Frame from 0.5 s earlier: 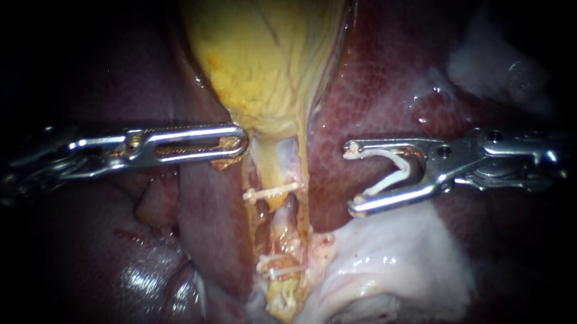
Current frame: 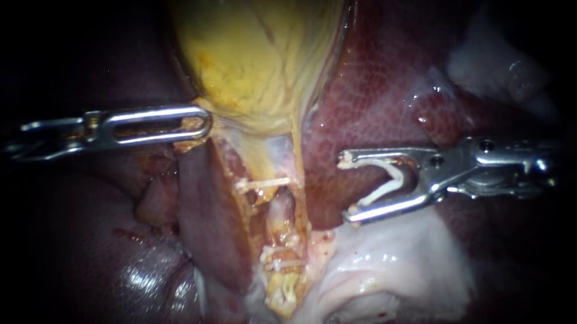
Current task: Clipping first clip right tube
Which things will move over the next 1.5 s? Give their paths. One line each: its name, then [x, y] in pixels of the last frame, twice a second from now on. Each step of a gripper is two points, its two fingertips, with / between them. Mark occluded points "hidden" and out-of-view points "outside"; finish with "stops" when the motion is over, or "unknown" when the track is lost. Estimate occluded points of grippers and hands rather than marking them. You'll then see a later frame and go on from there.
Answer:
white surgical clip: [376, 182] [326, 212] [299, 230] [296, 243]
left gripper: [212, 122]/[208, 129] [186, 117]/[182, 124] stops
right gripper: [340, 158]/[343, 217] [299, 193]/[300, 241] [276, 213]/[276, 255] [272, 226]/[271, 269]

